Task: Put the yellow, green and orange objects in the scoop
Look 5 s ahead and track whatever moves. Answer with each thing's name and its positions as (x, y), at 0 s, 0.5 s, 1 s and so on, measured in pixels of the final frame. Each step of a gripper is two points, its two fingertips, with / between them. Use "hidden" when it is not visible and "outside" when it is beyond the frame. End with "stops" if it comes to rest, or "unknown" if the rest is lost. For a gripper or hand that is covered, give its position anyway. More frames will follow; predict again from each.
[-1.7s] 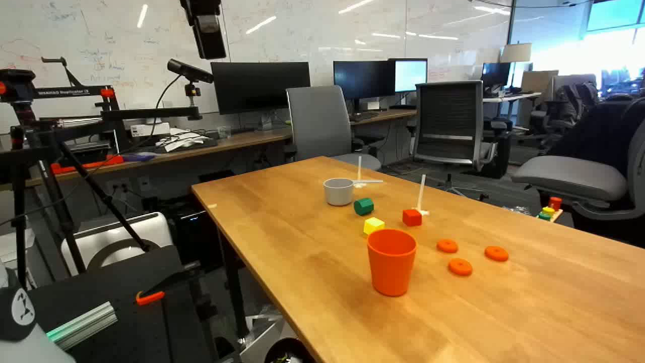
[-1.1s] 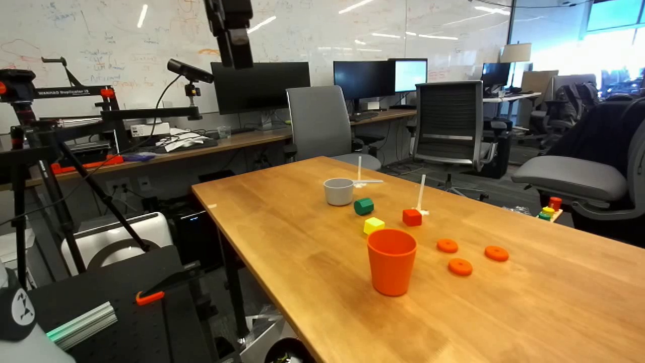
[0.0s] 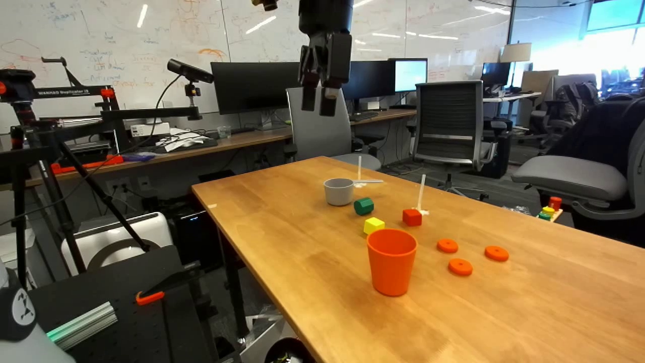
yellow block: (374, 227) (374, 227) (374, 227) (374, 227) (374, 227) (374, 227) (374, 227) (373, 225) (370, 185) (364, 138) (341, 137)
gripper: (327, 117)/(309, 112) (363, 156)/(342, 145) (376, 200)/(355, 186) (379, 222)/(360, 207) (377, 226)/(358, 212) (386, 227)/(366, 214) (383, 233)/(365, 220) (378, 233)/(366, 223) (384, 216)/(377, 210) (371, 140)/(363, 136) (346, 142)/(339, 137)

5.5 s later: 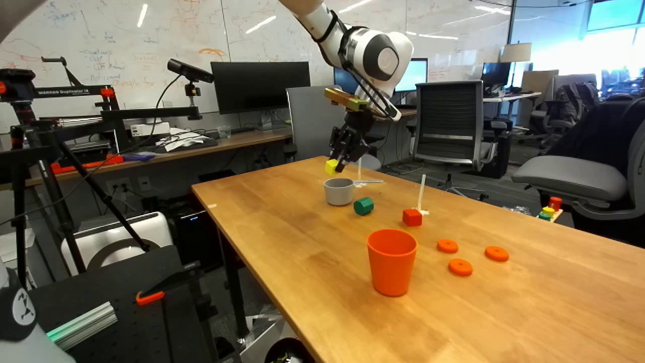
gripper: (338, 172)/(331, 166) (345, 178)/(332, 169) (379, 164)/(359, 154) (384, 176)/(363, 166) (373, 205)/(354, 193) (369, 217)/(353, 206) (365, 218)/(358, 215) (375, 219)/(356, 210) (387, 210)/(364, 201) (387, 207)/(371, 202) (392, 211)/(369, 202)

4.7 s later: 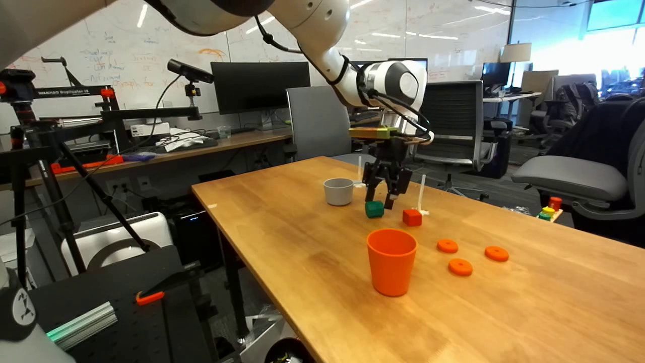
green block: (374, 209) (375, 210) (380, 205) (378, 172) (349, 161) (337, 179) (336, 186) stops
gripper: (388, 209)/(370, 203) (389, 214)/(371, 206) (388, 212)/(379, 206) (384, 173)/(376, 167) (350, 158)/(342, 153) (343, 175)/(333, 168) (362, 173)/(344, 161) (403, 166)/(380, 157) (409, 200)/(388, 187) (407, 221)/(387, 207) (416, 214)/(395, 203)

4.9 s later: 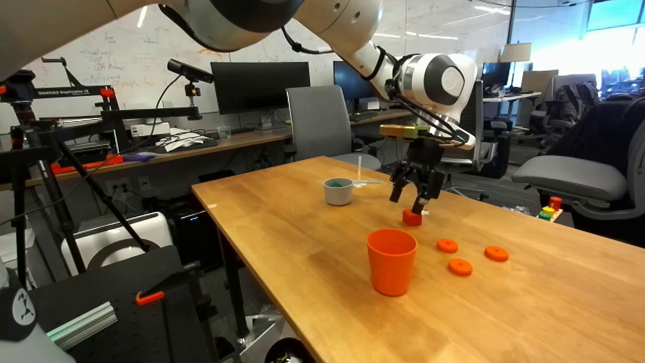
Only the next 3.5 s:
orange cube: (412, 217) (412, 217) (413, 217) (411, 211) (384, 171) (360, 142) (350, 159) (340, 176)
gripper: (416, 215)/(395, 203) (417, 219)/(396, 208) (421, 228)/(406, 219) (412, 221)/(404, 215) (390, 163)/(381, 158) (355, 152)/(347, 146) (325, 180)/(318, 173) (324, 185)/(316, 176)

